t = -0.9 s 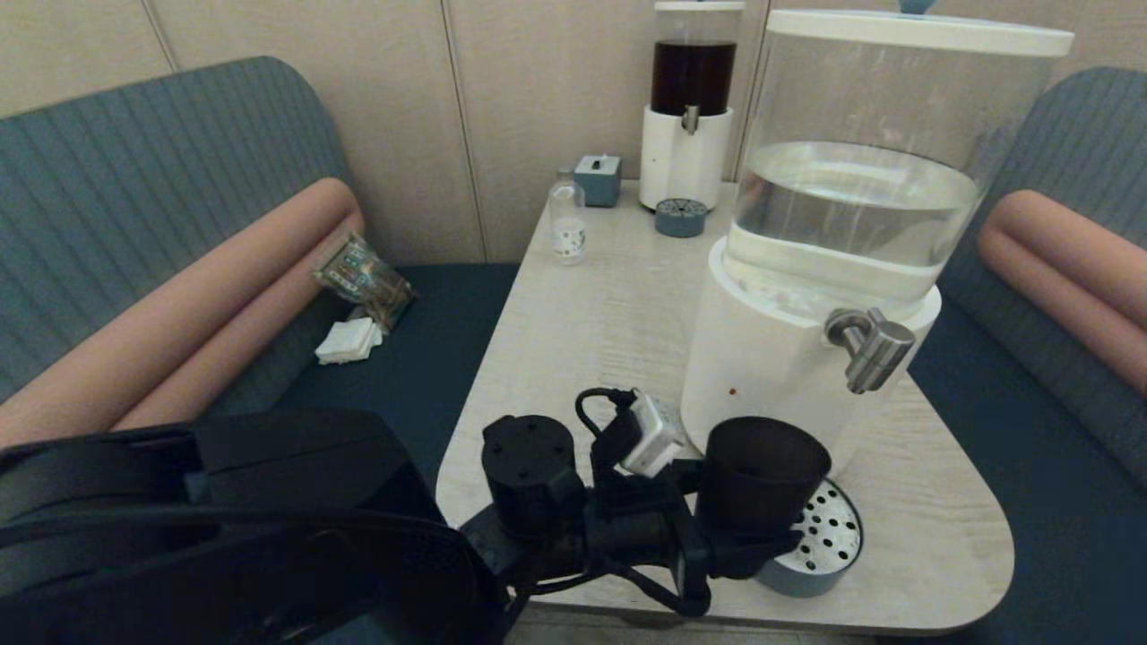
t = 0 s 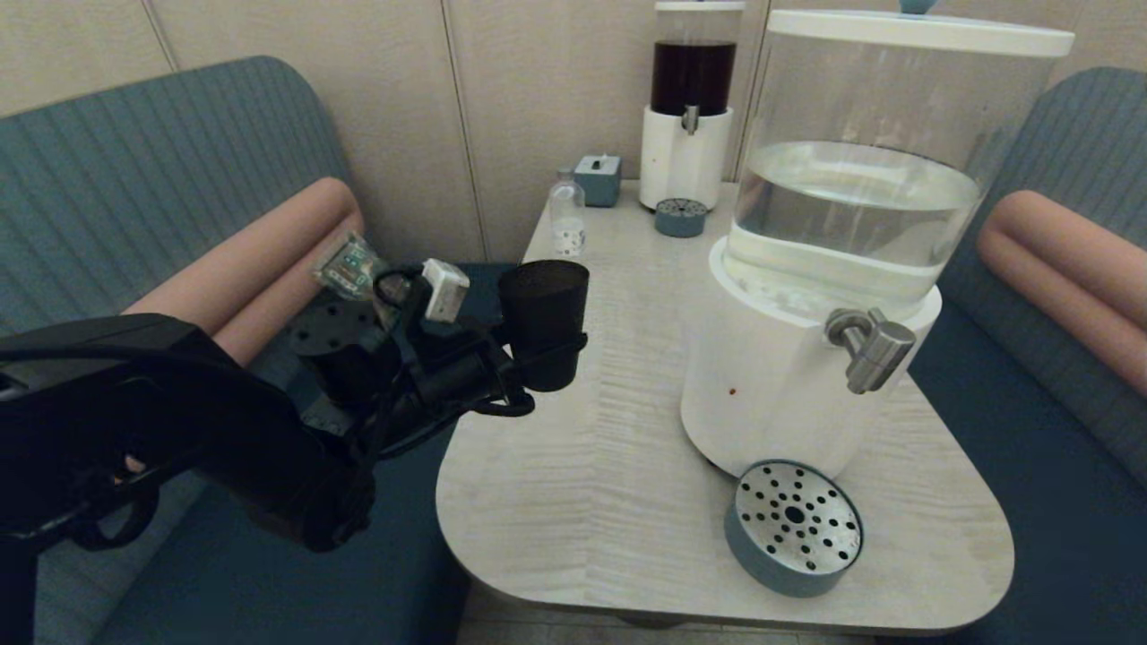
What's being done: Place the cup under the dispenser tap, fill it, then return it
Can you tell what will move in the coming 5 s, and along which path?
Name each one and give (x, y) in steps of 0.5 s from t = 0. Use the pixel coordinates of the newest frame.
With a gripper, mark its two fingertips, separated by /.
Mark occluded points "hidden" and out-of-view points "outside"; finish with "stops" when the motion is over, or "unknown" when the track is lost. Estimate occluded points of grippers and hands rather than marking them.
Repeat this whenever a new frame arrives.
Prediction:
black plastic cup: (545, 324) (538, 330) (531, 335) (525, 341) stops
robot's left gripper: (550, 307)/(581, 331) (524, 267)/(554, 283) (522, 304)/(549, 318) (524, 327)/(551, 341) (522, 329)/(555, 346) (518, 330)/(558, 351) (506, 352)/(550, 374) (484, 361)/(534, 383) (453, 357)/(485, 371) (393, 365)/(395, 366) (235, 310)/(237, 311)

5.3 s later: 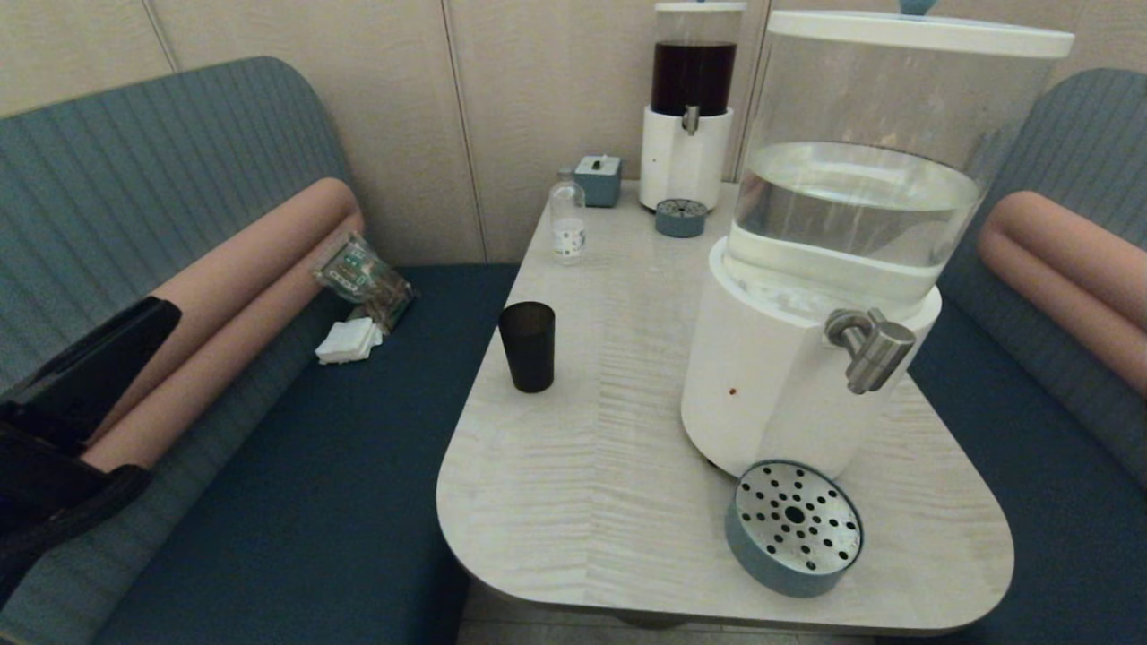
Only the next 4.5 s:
robot's left gripper: (151, 302)/(153, 302) outside outside outside outside outside outside stops

